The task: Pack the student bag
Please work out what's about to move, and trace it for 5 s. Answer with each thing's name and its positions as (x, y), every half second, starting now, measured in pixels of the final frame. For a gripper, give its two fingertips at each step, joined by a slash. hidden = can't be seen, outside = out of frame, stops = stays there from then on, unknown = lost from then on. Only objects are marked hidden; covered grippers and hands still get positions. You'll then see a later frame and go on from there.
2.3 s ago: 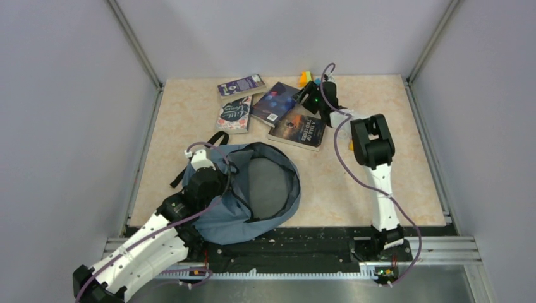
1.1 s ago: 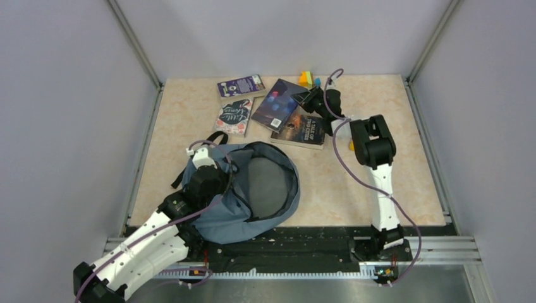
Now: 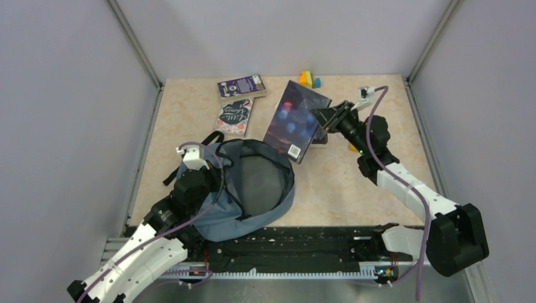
dark blue book: (296, 121) (268, 177) (262, 175) (255, 179) (253, 182) (244, 181) (241, 180) (239, 179) (237, 177) (234, 175) (234, 174)
robot's left gripper: (223, 169)/(223, 169) (227, 166)/(227, 166) (232, 163)/(232, 163) (235, 159)/(235, 159) (237, 159)/(237, 159) (239, 158)/(239, 158) (240, 155)/(240, 155) (238, 153)/(238, 153) (231, 150)/(231, 150) (226, 148)/(226, 148) (220, 145)/(220, 145)
robot's right gripper: (311, 109)/(312, 109) (279, 159)/(280, 159) (269, 163)/(270, 164) (259, 162)/(261, 163) (257, 166)/(259, 167) (240, 161)/(242, 162) (230, 161)/(232, 162) (226, 161)/(236, 161) (229, 156)/(247, 153) (246, 145)/(265, 142) (311, 124)/(331, 129)

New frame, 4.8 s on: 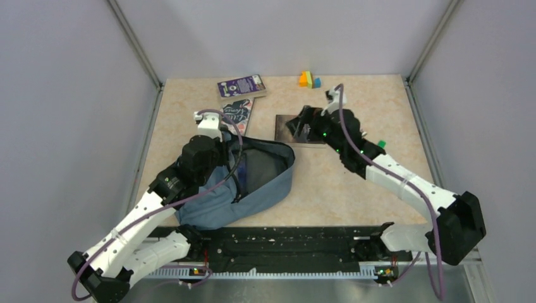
A Tale of Two Cities book: (301, 131) (301, 131) (301, 131) (301, 131) (295, 128) (291, 126) stops
robot's right gripper: (287, 123)/(307, 124) (314, 137)/(333, 143) (315, 140)/(330, 146) (314, 136)/(327, 143) (311, 127)/(320, 136) (309, 127)/(315, 134) (310, 131)/(315, 137) (312, 134)/(312, 135) (320, 122)/(321, 122) (299, 111)/(314, 108) (293, 114)/(305, 109)

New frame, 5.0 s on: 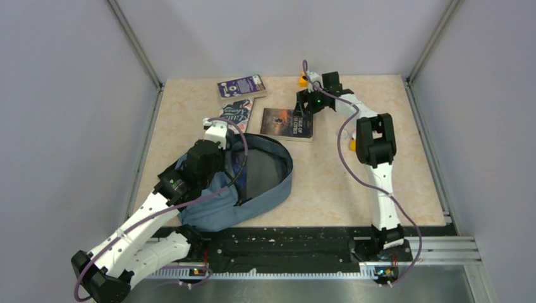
blue-grey backpack: (230, 182) (225, 183) (225, 182) (220, 182) (211, 184) (207, 184) stops
A Tale of Two Cities book: (287, 124) (286, 138) (286, 139) (280, 147) (277, 155) (276, 157) (276, 157) (278, 159) (288, 165) (301, 174) (307, 179)
robot's left gripper: (219, 150)/(219, 150) (220, 151)/(220, 151) (212, 147)/(212, 147) (229, 154)/(229, 154) (230, 160)/(236, 162) (254, 134)/(275, 138) (253, 132)/(273, 129) (248, 141)/(266, 139) (264, 145)/(277, 144) (284, 150)/(297, 149) (277, 178)/(293, 176)
robot's right gripper: (293, 116)/(304, 111) (300, 148)/(310, 147) (293, 127)/(304, 127) (283, 135)/(290, 137) (284, 146)/(290, 149) (289, 149)/(302, 147) (296, 159)/(311, 155) (297, 160)/(312, 156) (298, 161)/(314, 158) (304, 167)/(319, 165) (308, 175)/(324, 174)

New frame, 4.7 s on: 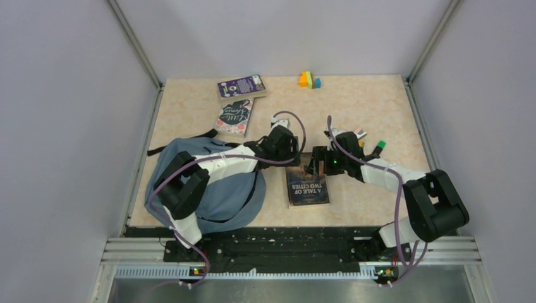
A Tale of Two Cities book: (307, 179) (307, 179) (308, 179) (309, 177) (306, 175) (293, 168) (287, 160) (285, 165) (284, 164) (287, 162) (290, 166)
robot's left gripper: (283, 161)/(299, 161) (286, 179)/(302, 176) (293, 174)/(307, 171) (296, 175)/(300, 174) (294, 174)/(296, 173) (281, 167)/(283, 167) (273, 156)/(275, 157) (274, 157)/(276, 157) (270, 154)/(272, 155) (257, 145)/(276, 150) (264, 149)/(280, 161)
robot's right gripper: (307, 171)/(323, 170) (308, 175)/(323, 175) (307, 172)/(322, 172) (307, 169)/(322, 169) (307, 169)/(321, 170) (309, 161)/(321, 162) (303, 164)/(309, 162) (294, 169)/(298, 166) (291, 165)/(291, 165) (299, 158)/(300, 157) (305, 170)/(305, 167)

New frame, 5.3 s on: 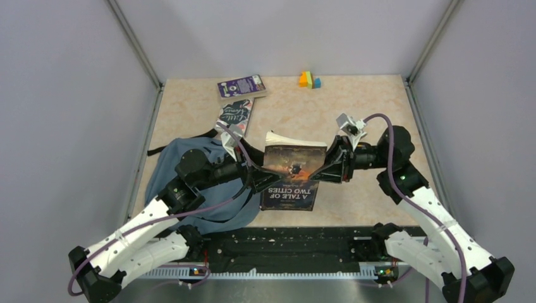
A Tale of Two Cities book: (291, 172) (289, 172) (288, 171) (298, 162) (309, 159) (316, 162) (315, 160) (307, 153) (277, 158) (254, 172) (239, 172)
robot's left gripper: (276, 159)/(284, 174) (278, 167)/(279, 171) (277, 164)/(279, 168) (272, 158)/(277, 164) (243, 161)/(265, 163) (244, 164)/(263, 166) (251, 166)/(254, 167) (245, 151)/(245, 151) (238, 141)/(238, 141) (232, 137)/(232, 137) (233, 135)/(233, 135)
robot's right gripper: (308, 175)/(307, 172) (305, 170)/(304, 159) (300, 172)/(298, 157) (295, 161)/(295, 159) (316, 154)/(319, 154) (320, 156)/(323, 156) (321, 157)/(324, 156) (315, 151)/(318, 151) (279, 150)/(281, 151) (260, 170)/(262, 171) (232, 158)/(234, 159)

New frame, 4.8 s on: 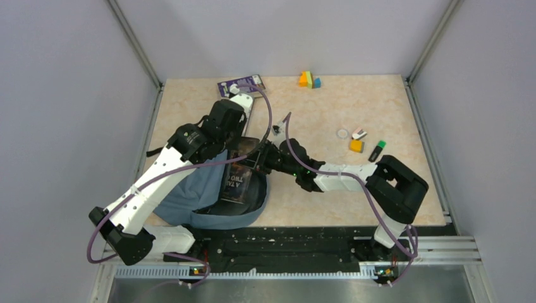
A Tale of Two Cities book: (240, 170) (237, 175) hidden hidden hidden hidden (214, 172) (214, 172) hidden hidden hidden
robot's left gripper: (233, 136)/(233, 136) (232, 134)/(233, 134) (233, 132)/(233, 132) (231, 132)/(231, 132) (221, 129)/(221, 129) (216, 140)/(216, 140) (192, 156)/(205, 153) (199, 119)/(223, 112) (203, 109)/(216, 96) (210, 101)/(218, 88) (217, 100)/(223, 87)
robot's right gripper: (237, 162)/(239, 163) (234, 168)/(236, 169) (222, 167)/(225, 168) (211, 164)/(215, 165) (213, 168)/(230, 167) (232, 157)/(250, 150) (269, 143)/(290, 137) (287, 129)/(308, 128) (282, 133)/(301, 132) stops

